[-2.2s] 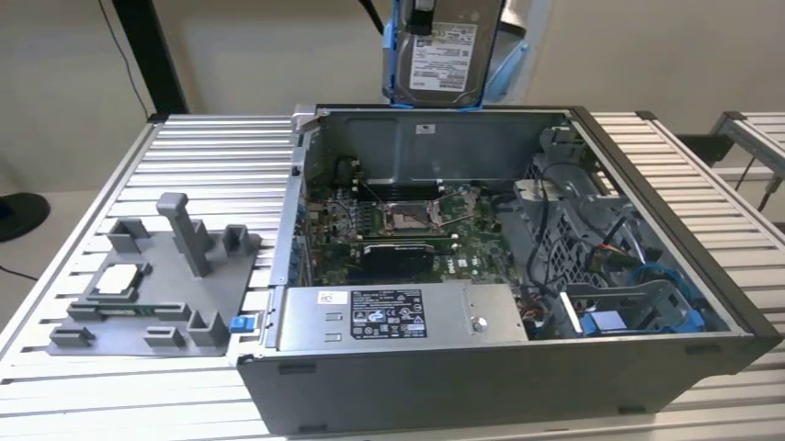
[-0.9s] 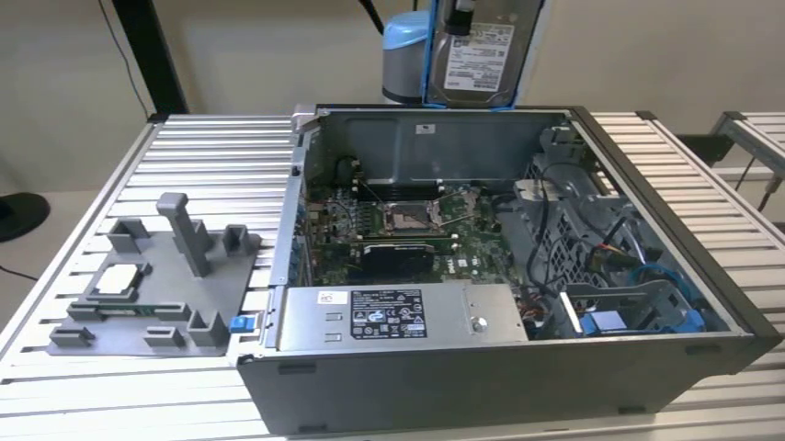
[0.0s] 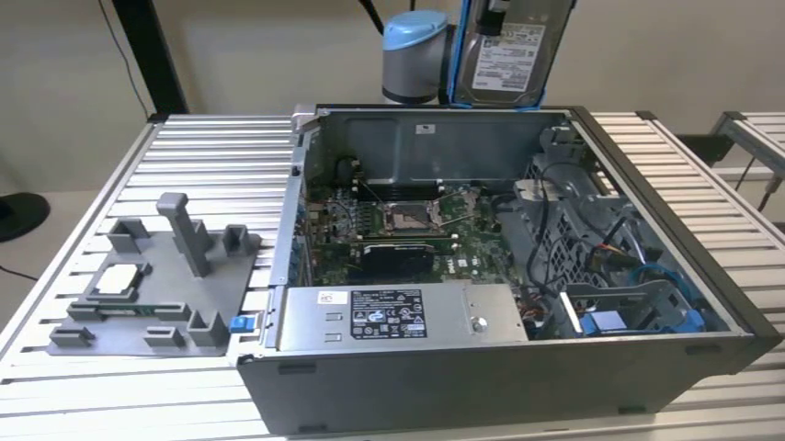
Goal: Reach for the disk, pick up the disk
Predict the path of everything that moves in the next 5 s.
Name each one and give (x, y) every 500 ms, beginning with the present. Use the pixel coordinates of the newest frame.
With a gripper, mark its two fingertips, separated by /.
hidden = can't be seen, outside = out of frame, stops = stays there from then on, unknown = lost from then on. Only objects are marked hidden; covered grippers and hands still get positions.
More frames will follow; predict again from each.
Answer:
hard disk in blue caddy: (510, 44) (524, 44) (537, 44) (543, 44) (544, 44) (546, 46) (548, 47) (549, 47) (553, 49) (557, 52) (561, 55)
gripper: (501, 28)/(501, 28) (514, 28)/(514, 28) (527, 29)/(527, 29) (534, 29)/(534, 29) (534, 29)/(534, 29) (536, 31)/(536, 31) (537, 32)/(537, 32) (538, 33)/(538, 33) (543, 36)/(543, 36) (547, 40)/(547, 40) (550, 44)/(550, 44)

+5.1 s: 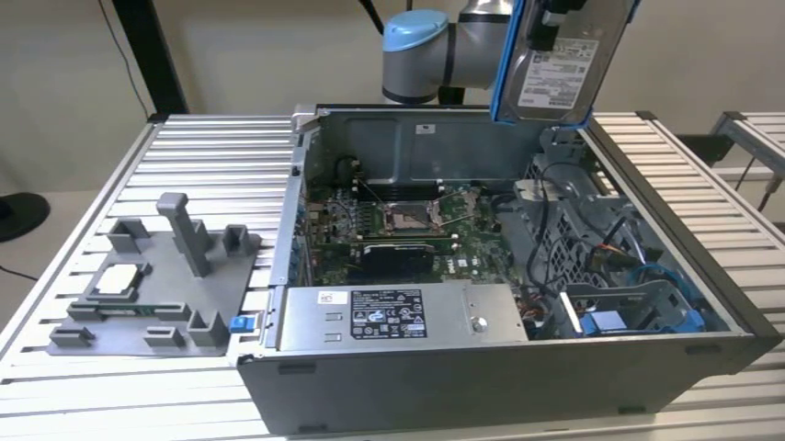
hard disk in blue caddy: (562, 55) (568, 59) (574, 62) (581, 67) (589, 71) (599, 79) (610, 88) (621, 97) (632, 106) (643, 116) (652, 129)
gripper: (551, 45)/(551, 45) (555, 49)/(555, 49) (561, 54)/(561, 54) (568, 60)/(568, 60) (574, 66)/(574, 66) (579, 72)/(579, 72) (588, 80)/(588, 80) (601, 91)/(601, 91) (615, 103)/(615, 103) (629, 118)/(629, 118) (641, 131)/(641, 131)

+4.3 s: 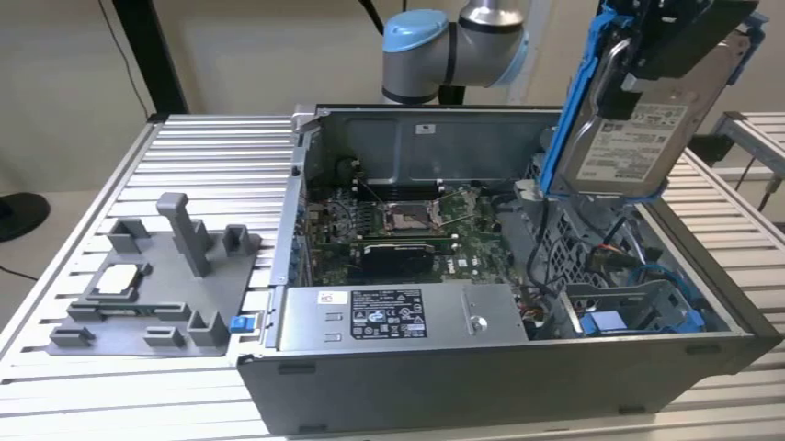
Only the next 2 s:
hard disk in blue caddy: (639, 111) (648, 124) (657, 136) (667, 148) (676, 160)
gripper: (624, 112)/(624, 112) (636, 126)/(636, 126) (648, 139)/(648, 139) (658, 152)/(658, 152) (667, 163)/(667, 163)

